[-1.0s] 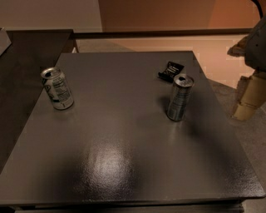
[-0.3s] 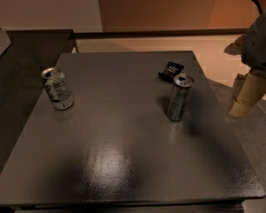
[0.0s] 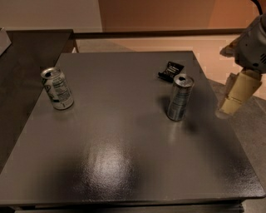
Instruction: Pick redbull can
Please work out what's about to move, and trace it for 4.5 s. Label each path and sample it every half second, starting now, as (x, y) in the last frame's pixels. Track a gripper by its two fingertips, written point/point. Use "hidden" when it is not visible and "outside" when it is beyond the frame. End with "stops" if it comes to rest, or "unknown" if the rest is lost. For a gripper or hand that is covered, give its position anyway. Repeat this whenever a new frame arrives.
slim Red Bull can: (180, 98) (180, 98) (180, 98) (180, 98) (180, 98) (179, 96) (178, 92) (178, 84) (178, 72) (180, 61)
robot gripper: (222, 116)/(221, 52) (208, 111)/(212, 55) (197, 106)/(204, 56) (192, 108)/(196, 62) (187, 109)/(187, 68) (182, 107)/(181, 73) (178, 99)/(179, 75) (176, 89)/(178, 72) (176, 77)/(179, 59) (177, 67)/(181, 47)

